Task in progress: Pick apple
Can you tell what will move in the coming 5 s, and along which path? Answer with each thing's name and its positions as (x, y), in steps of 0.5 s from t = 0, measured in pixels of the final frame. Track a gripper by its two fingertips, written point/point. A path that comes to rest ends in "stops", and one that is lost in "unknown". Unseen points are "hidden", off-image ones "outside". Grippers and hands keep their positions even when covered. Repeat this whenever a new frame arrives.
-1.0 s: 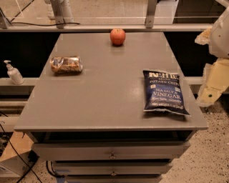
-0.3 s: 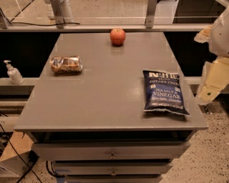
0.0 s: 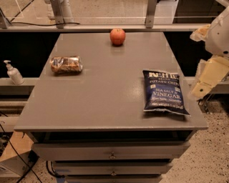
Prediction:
robot gripper: (191, 97)/(191, 37) (173, 86)/(181, 34) (157, 74)/(167, 32) (154, 72)/(167, 31) (148, 65)/(165, 28) (136, 54)/(157, 25) (128, 49)/(150, 24) (124, 48)/(147, 25) (118, 46)/(141, 28) (112, 45)/(134, 28) (107, 43)/(127, 28)

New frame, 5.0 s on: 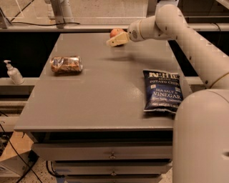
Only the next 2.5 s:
red apple: (118, 37) (118, 37) (118, 37) (115, 37) (120, 28) (123, 19)
robot gripper: (107, 43)/(127, 28) (104, 43)/(123, 29) (102, 43)/(120, 29) (108, 40)/(115, 31) (112, 32)/(119, 23) (115, 24)/(122, 14)

